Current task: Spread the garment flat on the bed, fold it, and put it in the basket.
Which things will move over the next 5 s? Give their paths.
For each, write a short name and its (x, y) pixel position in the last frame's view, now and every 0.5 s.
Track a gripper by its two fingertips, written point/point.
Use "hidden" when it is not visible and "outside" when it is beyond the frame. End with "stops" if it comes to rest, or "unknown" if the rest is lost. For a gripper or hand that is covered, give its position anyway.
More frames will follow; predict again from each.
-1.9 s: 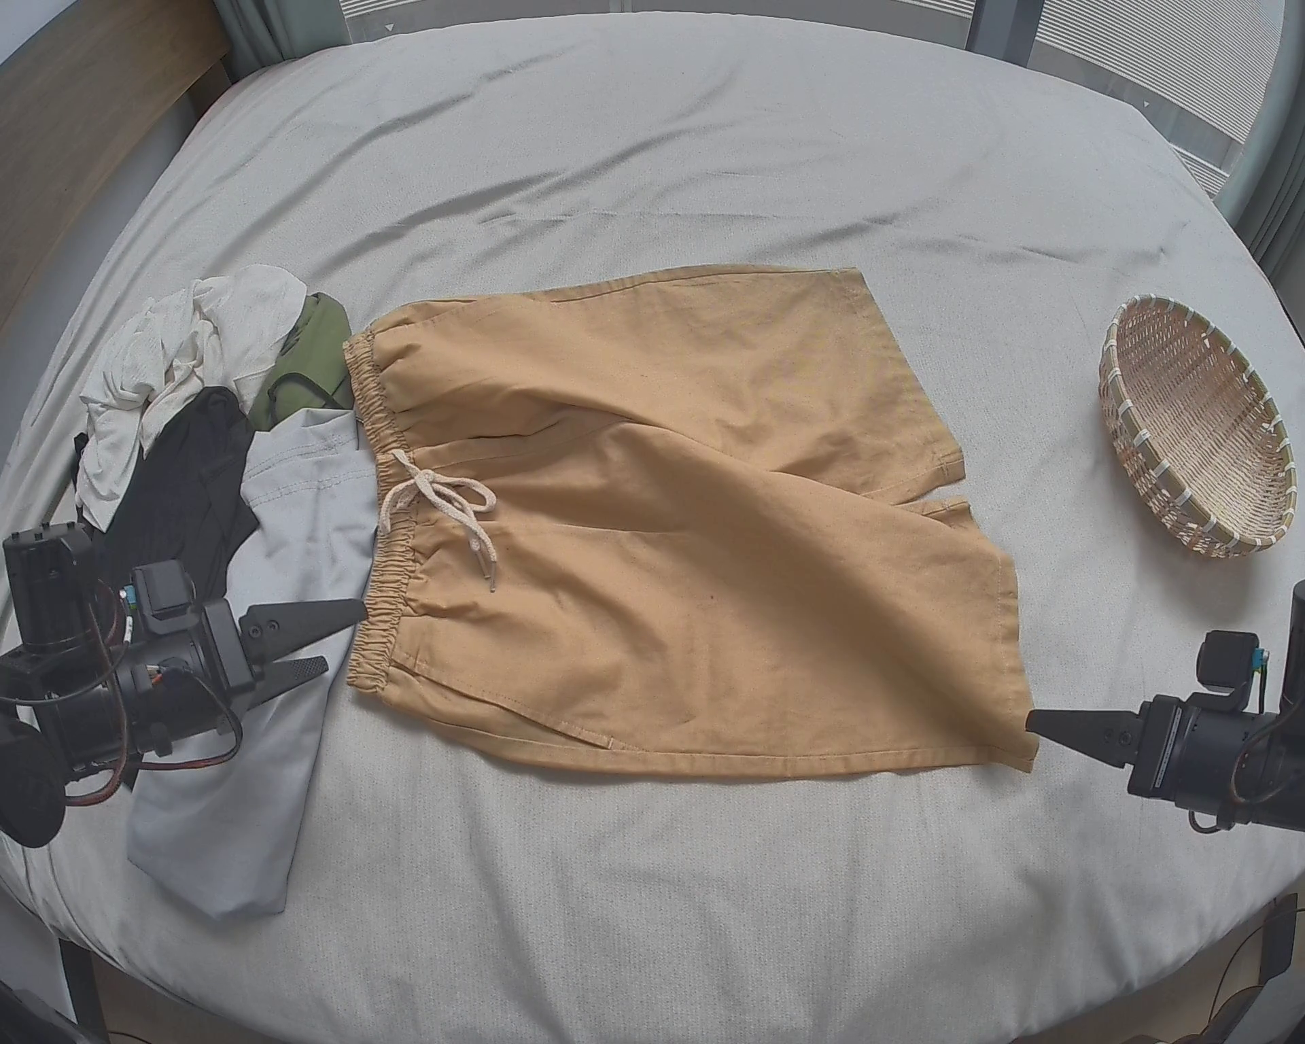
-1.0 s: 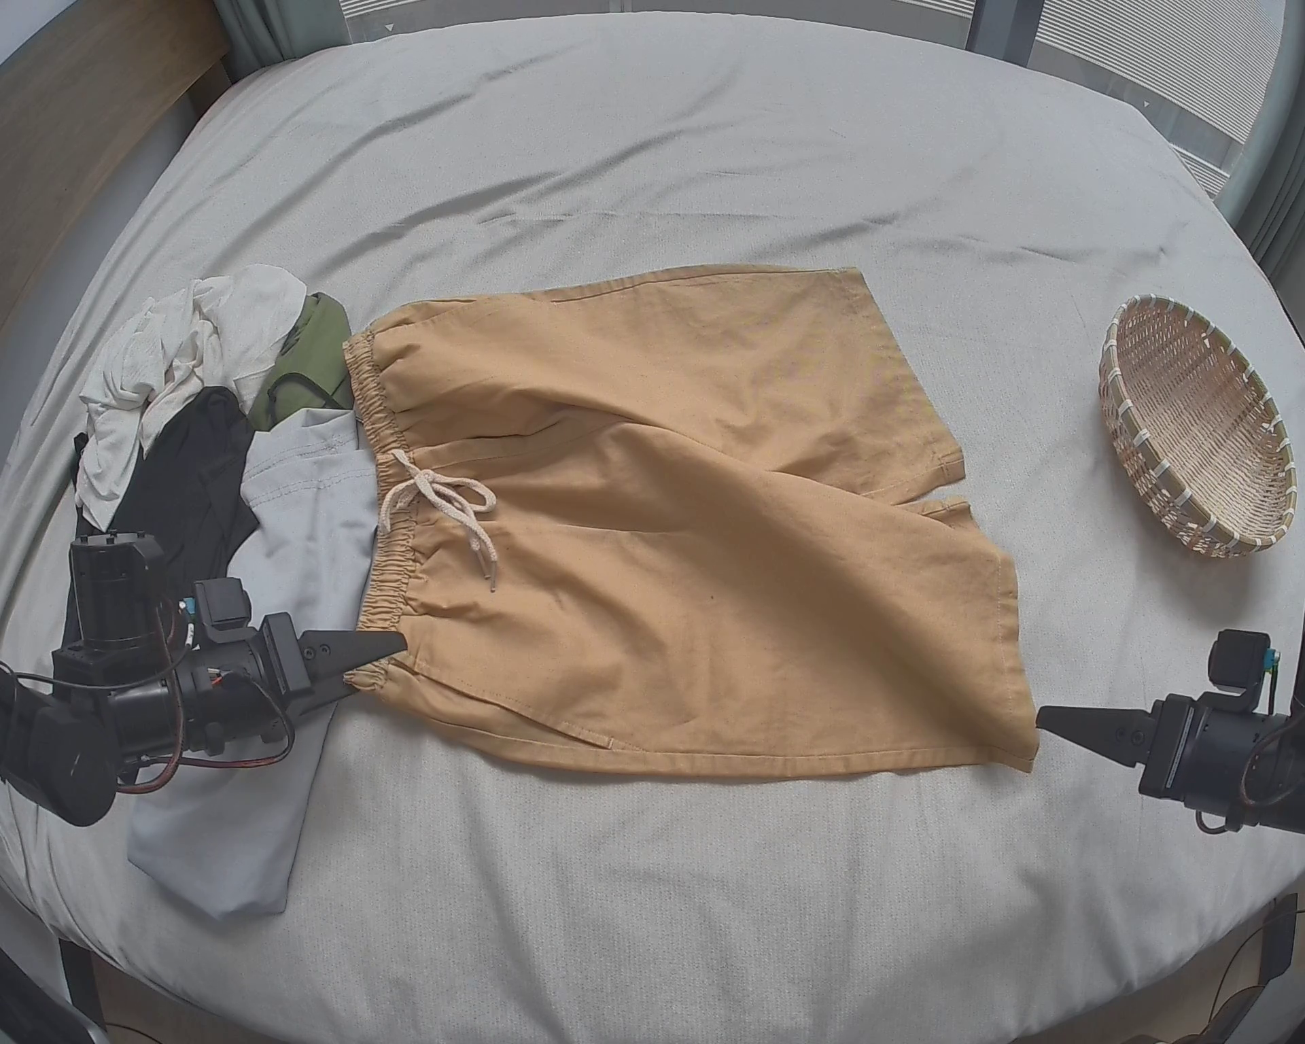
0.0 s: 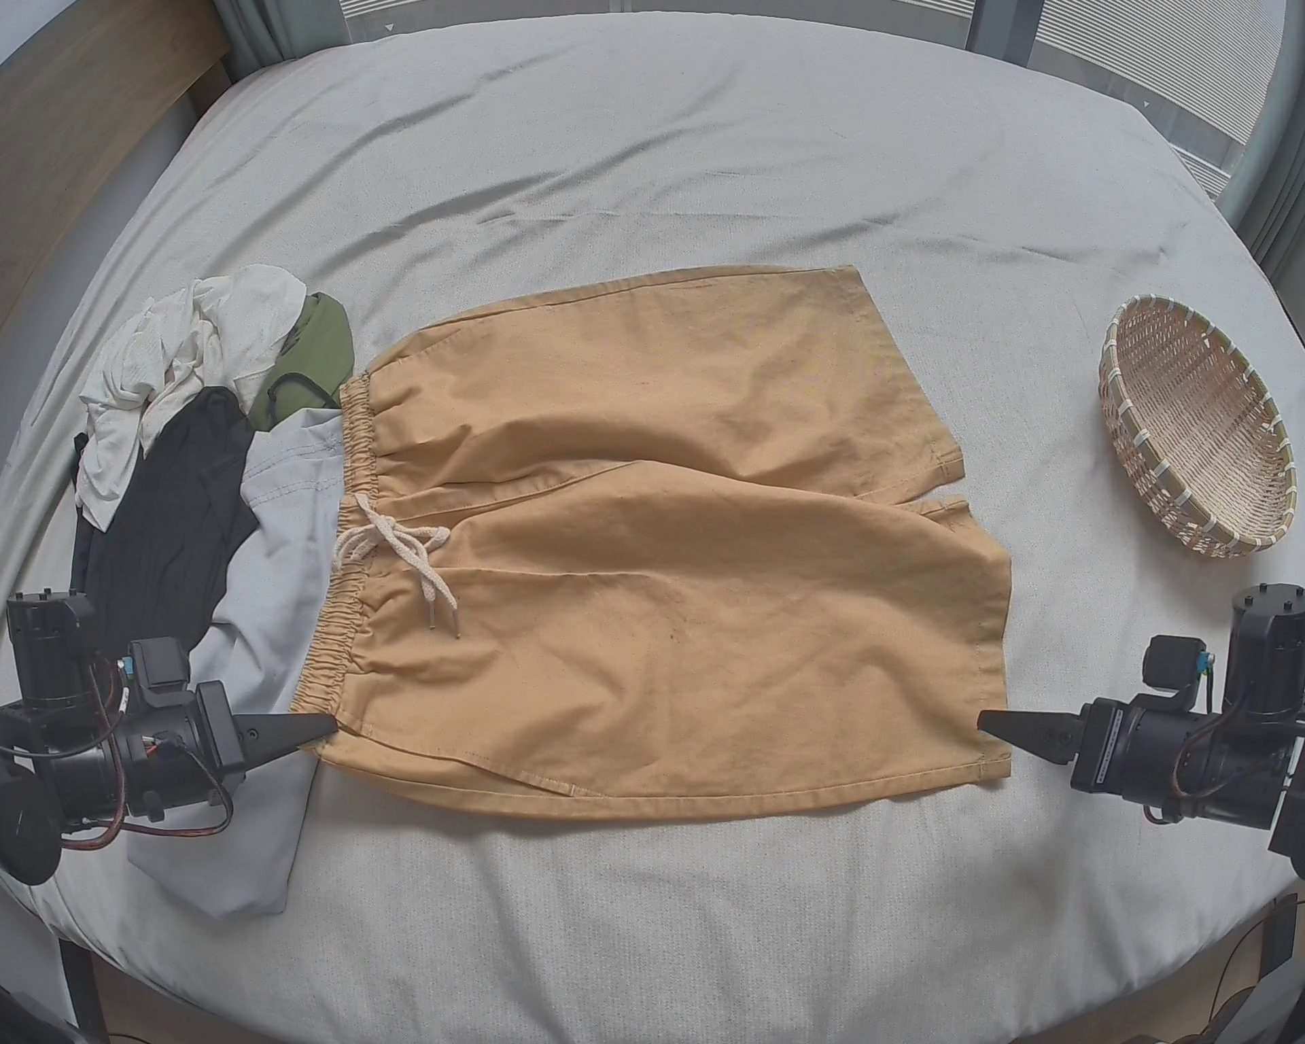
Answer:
tan drawstring shorts: (665, 557) (665, 557) (665, 557) (671, 587) (680, 616) (675, 573) (668, 485) (661, 441) (646, 445) (639, 452) (633, 447)
robot's left gripper: (328, 727)/(331, 724) (330, 729)/(333, 726) (331, 730)/(334, 727) (347, 795)/(351, 793) (343, 869)/(348, 868) (325, 754)/(329, 753) (275, 516)/(277, 511) (272, 438)/(274, 433) (288, 451)/(291, 445) (298, 477)/(301, 471) (259, 510)/(296, 442)
robot's right gripper: (986, 705)/(1050, 718) (950, 748)/(1018, 754) (986, 752)/(990, 752) (1021, 819)/(1025, 819) (1052, 849)/(1056, 849) (1096, 650)/(1100, 651) (1120, 303)/(1123, 307) (1031, 258)/(1034, 262) (967, 259)/(971, 263) (908, 264)/(913, 268) (876, 274)/(947, 324)

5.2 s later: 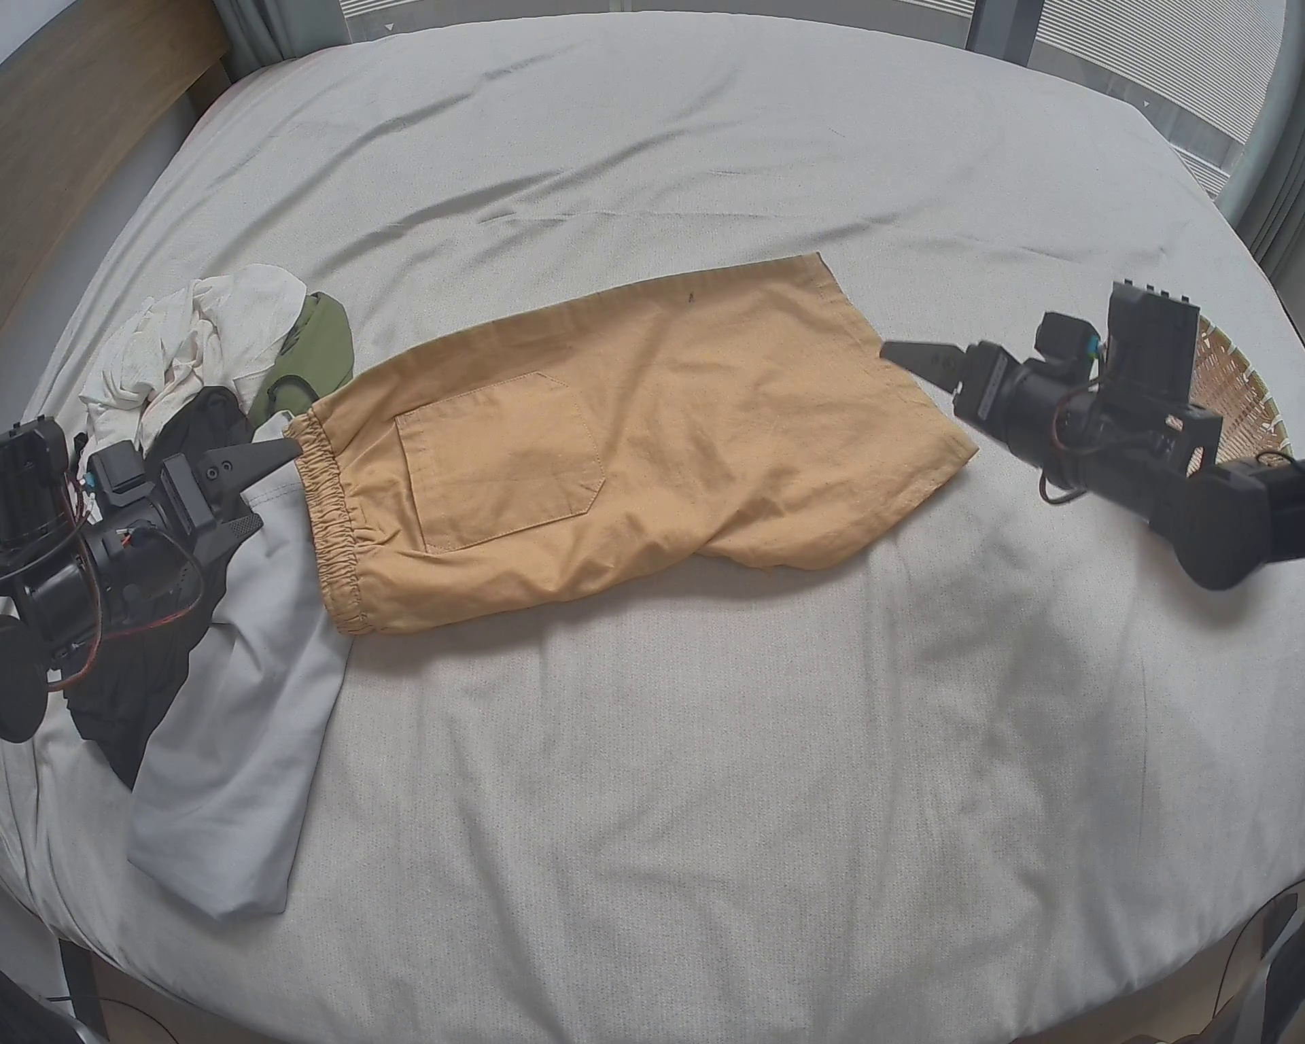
tan drawstring shorts: (630, 442) (630, 442) (630, 442) (630, 442) (640, 445) (679, 464) (731, 496) (759, 524) stops
robot's left gripper: (255, 519)/(292, 450) (248, 526)/(283, 458) (245, 522)/(280, 454) (249, 540)/(284, 473) (297, 611)/(337, 550) (337, 632)/(381, 581) (357, 645)/(403, 598) (396, 618)/(446, 573) (444, 598)/(503, 554) (482, 566)/(545, 523) (495, 557)/(503, 549)
robot's right gripper: (893, 360)/(964, 406) (907, 450)/(977, 500) (838, 416)/(899, 476) (839, 393)/(881, 440) (906, 405)/(909, 409) (991, 445)/(994, 448) (1076, 511)/(1079, 514) (1071, 543)/(1121, 584) (1121, 549)/(1167, 593) (1141, 551)/(1182, 594) (1143, 561)/(1183, 603)

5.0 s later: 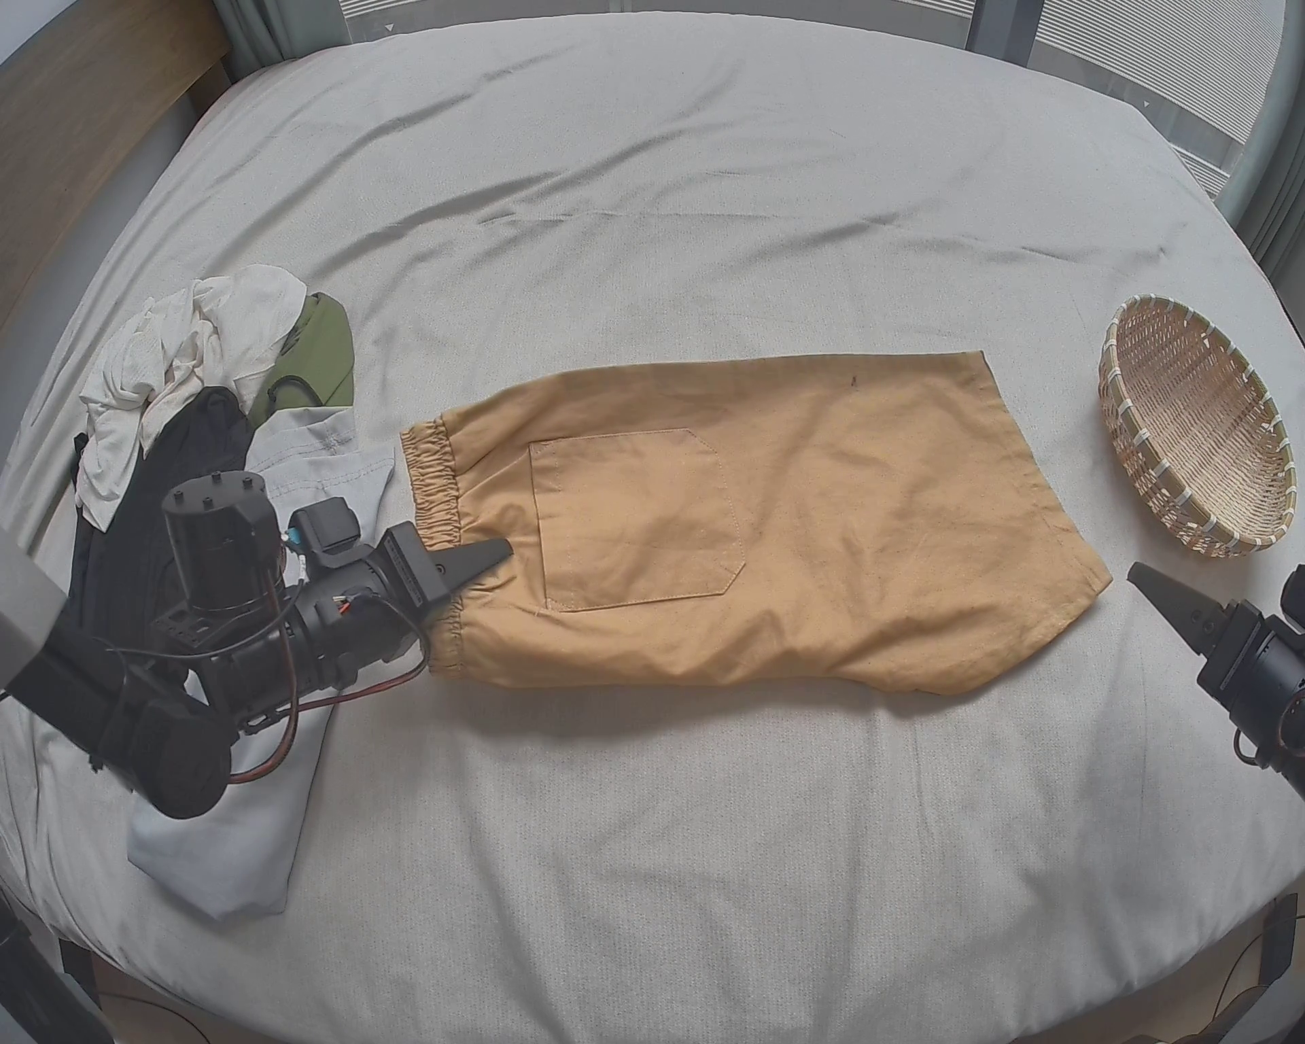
tan drawstring shorts: (752, 524) (701, 584) (670, 611) (652, 618) (705, 599) (777, 573) (814, 589) (816, 600) (817, 607) stops
robot's left gripper: (495, 557)/(503, 549) (419, 642)/(426, 633) (333, 661)/(341, 653) (382, 618)/(390, 610) (536, 523)/(548, 515) (751, 484)/(768, 476) (886, 525)/(904, 519) (908, 549)/(926, 545) (874, 542)/(958, 519) (837, 542)/(966, 505) (687, 575)/(819, 544)
robot's right gripper: (1143, 561)/(1183, 603) (1144, 573)/(1183, 613) (1145, 565)/(1184, 606) (1140, 571)/(1180, 610) (1129, 575)/(1170, 613) (1119, 579)/(1162, 618) (1121, 576)/(1164, 616) (1122, 582)/(1164, 621) (1122, 583)/(1164, 622) (1121, 584)/(1162, 623) (1083, 598)/(1127, 633)

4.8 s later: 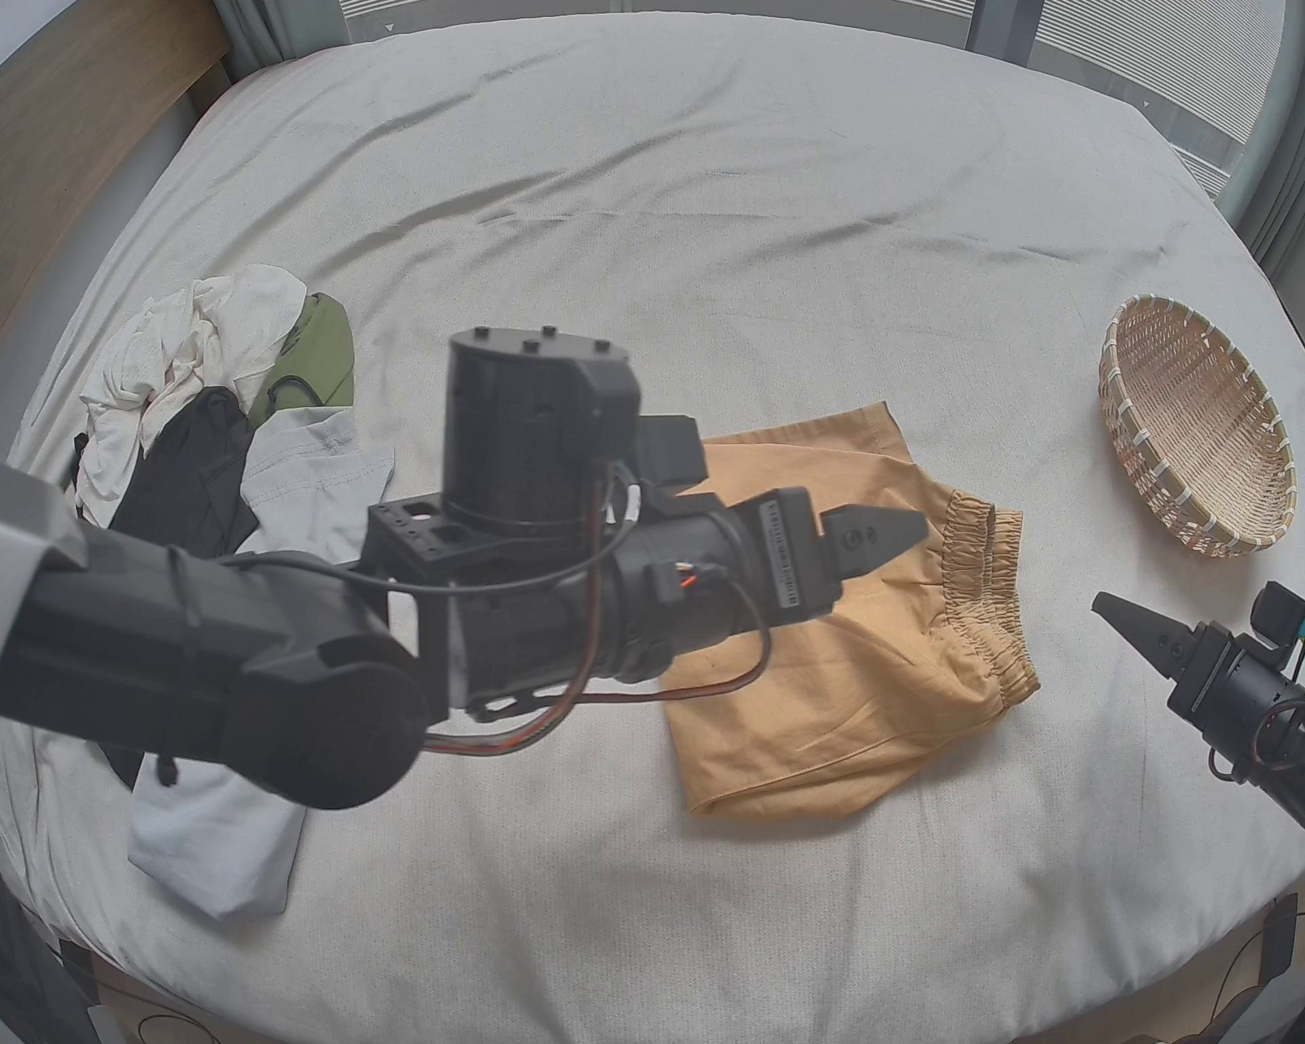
tan drawstring shorts: (816, 614) (816, 614) (816, 614) (816, 614) (815, 614) (814, 614) (827, 617) (876, 634) (912, 601) (965, 509) (1054, 359)
robot's left gripper: (777, 564)/(910, 529) (532, 599)/(638, 575) (387, 698)/(451, 697) (347, 732)/(399, 745) (331, 742)/(376, 760) (321, 750)/(366, 769) (324, 768)/(371, 789) (313, 769)/(354, 794) (306, 782)/(345, 816) (310, 795)/(348, 827) (311, 804)/(349, 837)
robot's right gripper: (1103, 591)/(1146, 629) (1059, 606)/(1106, 639) (1028, 638)/(1081, 668) (973, 652)/(1028, 685) (928, 648)/(987, 680) (902, 615)/(952, 646) (940, 638)/(954, 646) (1005, 635)/(1015, 639) (1022, 536)/(1032, 542) (1060, 401)/(1069, 414) (1144, 226)/(1155, 247)

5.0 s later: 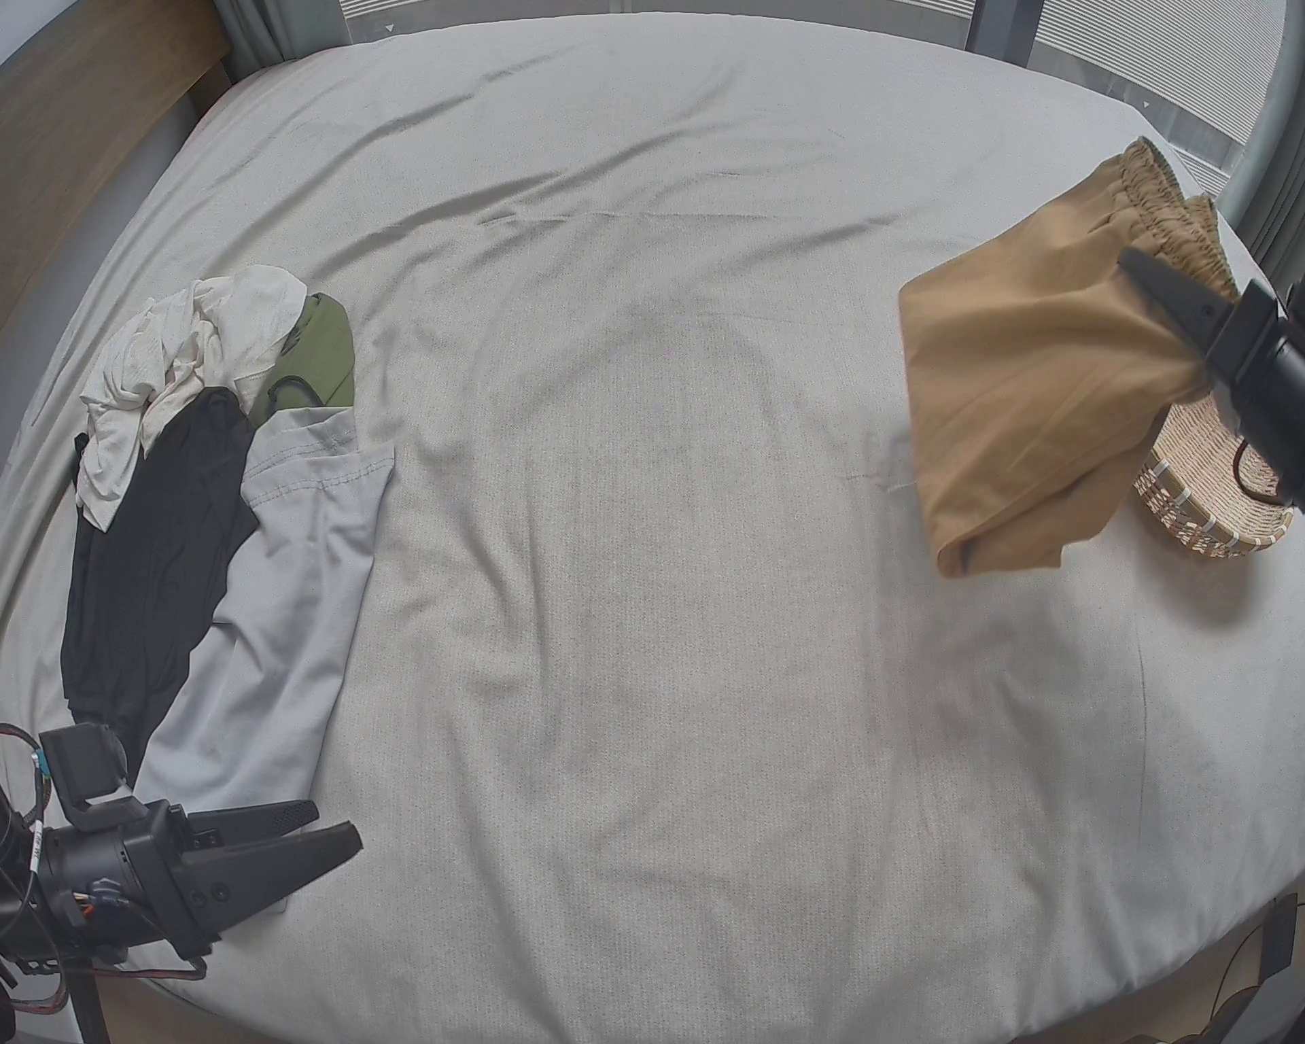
tan drawstring shorts: (1054, 359) (1154, 281) (1205, 285) (1211, 316) (1205, 353) (1201, 391) (1199, 416) (1197, 437) stops
robot's left gripper: (311, 804)/(349, 837) (310, 802)/(346, 835) (309, 802)/(345, 834) (310, 805)/(346, 838) (311, 810)/(347, 843) (309, 816)/(345, 852) (303, 812)/(334, 852) (269, 853)/(255, 946) (222, 966)/outside (114, 893)/(168, 969) (79, 870)/(171, 928)
robot's right gripper: (1144, 226)/(1155, 247) (1225, 162)/(1237, 184) (1268, 188)/(1282, 208) (1270, 210)/(1284, 228) (1263, 280)/(1276, 296) (1244, 368)/(1269, 395) (1240, 401)/(1291, 454) (1271, 506)/outside (1244, 832)/(1291, 784) (1237, 862)/(1302, 822) (1239, 863)/(1303, 823)

